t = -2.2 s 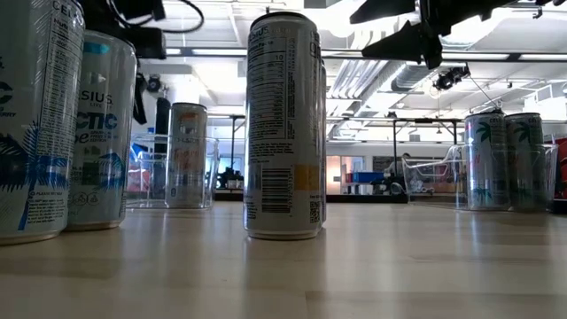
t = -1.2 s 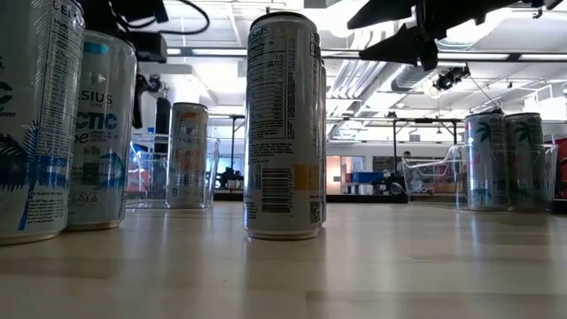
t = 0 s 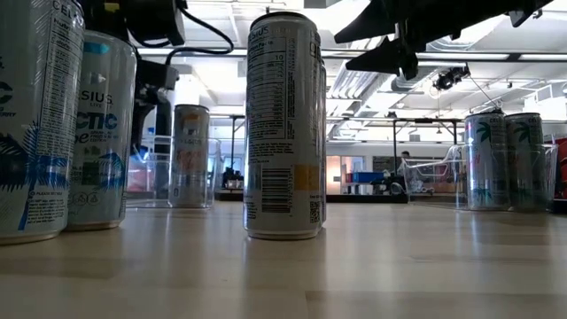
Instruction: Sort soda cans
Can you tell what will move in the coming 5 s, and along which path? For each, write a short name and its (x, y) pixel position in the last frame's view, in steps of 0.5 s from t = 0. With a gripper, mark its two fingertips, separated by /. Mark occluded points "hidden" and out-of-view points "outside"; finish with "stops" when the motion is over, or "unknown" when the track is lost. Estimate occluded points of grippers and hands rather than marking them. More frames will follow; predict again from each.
clear plastic bin: (171, 173) (177, 174) (183, 174) stops
white can with orange logo: (190, 156) (197, 158) (206, 159) stops
robot's left gripper: (137, 153)/(131, 155) (141, 155)/(140, 156) (157, 155)/(156, 155) (159, 156)/(158, 156) (159, 139)/(155, 141) (197, 62)/(197, 56) (258, 70)/(262, 64) (275, 108)/(284, 105) (267, 128)/(276, 129) (269, 129)/(277, 127) (275, 134)/(282, 134)

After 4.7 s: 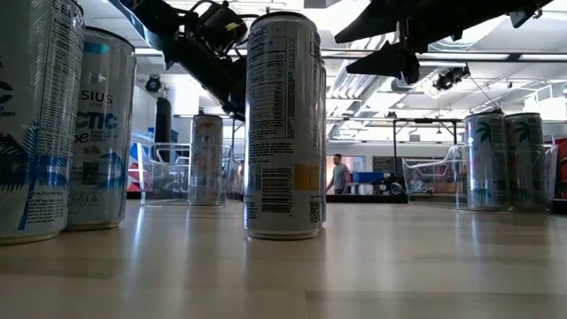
robot's left gripper: (271, 130)/(279, 129) (277, 134)/(284, 134) (284, 111)/(280, 107) (286, 107)/(275, 104) (283, 110)/(272, 108) (279, 113)/(269, 109) (284, 108)/(276, 104) (281, 110)/(271, 107) (272, 108)/(267, 110) (268, 110)/(265, 115) (268, 111)/(265, 116)
robot's right gripper: (335, 41)/(345, 69) (335, 43)/(346, 71) (335, 44)/(346, 72) (310, 79)/(324, 103) (302, 94)/(317, 117) (301, 109)/(318, 129) (298, 113)/(316, 133) (299, 114)/(317, 133) (302, 122)/(317, 137) (299, 113)/(311, 129) (289, 127)/(298, 139)

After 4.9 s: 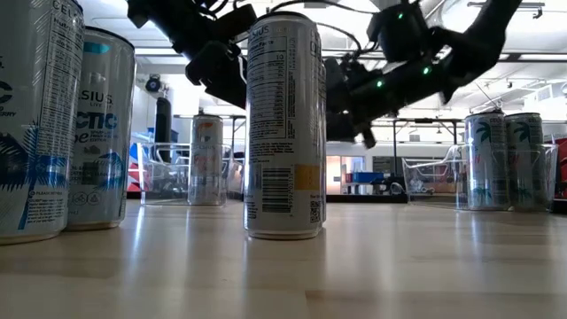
white can with orange logo: hidden hidden hidden hidden hidden hidden hidden hidden (237, 58) (191, 82) (176, 132)
robot's left gripper: (268, 111)/(265, 115) (253, 118)/(249, 129) (246, 114)/(245, 122) (253, 127)/(262, 125) (239, 128)/(246, 130) (240, 120)/(238, 119) (271, 133)/(271, 131) (279, 123)/(284, 117) (237, 31)/(245, 29) (196, 60)/(205, 62) (182, 113)/(193, 112)
robot's right gripper: (294, 126)/(305, 138) (289, 127)/(297, 139) (302, 141)/(312, 150) (289, 146)/(299, 157) (283, 147)/(293, 158) (320, 163)/(329, 170) (325, 143)/(335, 150) stops

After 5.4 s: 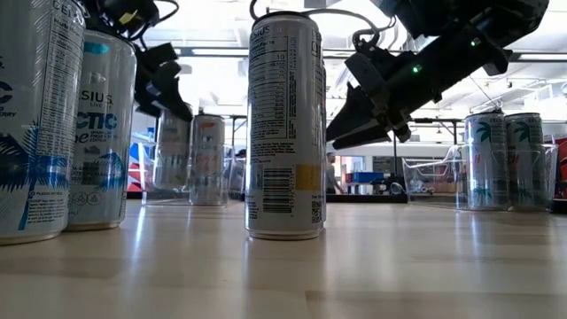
clear plastic bin: (186, 175) (185, 175) (184, 175) (184, 175) (187, 175) (190, 175) (194, 175) (197, 175) (201, 173) (207, 174) (211, 175)
white can with orange logo: (207, 160) (207, 160) (207, 159) (207, 159) (209, 160) (213, 160) (217, 160) (220, 160) (225, 158) (229, 159) (231, 160)
white can with orange logo: (174, 146) (170, 152) (172, 158) (173, 159) (175, 159) (178, 159) (183, 159) (186, 159) (191, 157) (195, 159) (198, 160)
robot's left gripper: (180, 124)/(192, 121) (178, 129)/(190, 126) (182, 117)/(193, 111) (150, 120)/(153, 114) (151, 149)/(152, 150) (162, 154)/(159, 158) (166, 154)/(164, 154) (171, 152)/(170, 152) (173, 150)/(172, 150) (178, 156)/(177, 156) (181, 156)/(178, 158)

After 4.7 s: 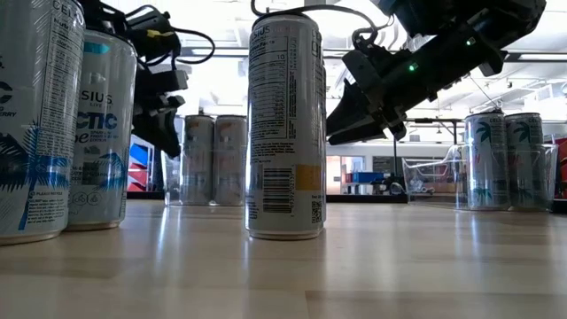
robot's left gripper: (179, 157)/(177, 158) (182, 155)/(179, 158) (183, 155)/(181, 157) (183, 154)/(184, 155) (184, 149)/(187, 148) (181, 128)/(185, 124) (190, 102)/(187, 91) (197, 53)/(184, 38) outside (186, 3)/outside (99, 15)/outside
robot's right gripper: (318, 134)/(328, 142) (318, 134)/(328, 142) (316, 130)/(326, 138) (317, 73)/(325, 85) (319, 66)/(327, 79) (319, 66)/(327, 79) (317, 64)/(321, 76) outside/(299, 11) outside/(299, 4) outside outside

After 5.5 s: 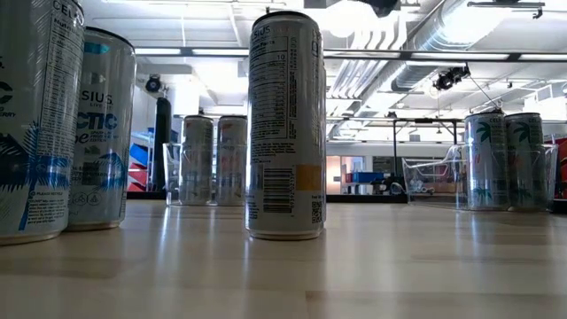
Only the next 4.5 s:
white can with pink stripe: hidden hidden hidden hidden hidden (115, 128) (139, 118) hidden (322, 147) (346, 154)
robot's left gripper: (56, 75)/(29, 49) (12, 96)/outside (23, 91)/outside (70, 108)/(20, 84) (77, 100)/(27, 74) (100, 107)/(74, 97) (181, 64)/(170, 53) (306, 70)/(301, 63) (321, 122)/(316, 118) (326, 117)/(320, 113)
robot's right gripper: outside outside outside outside outside outside outside outside/(409, 8) (425, 13)/(422, 55) (409, 46)/(410, 76)

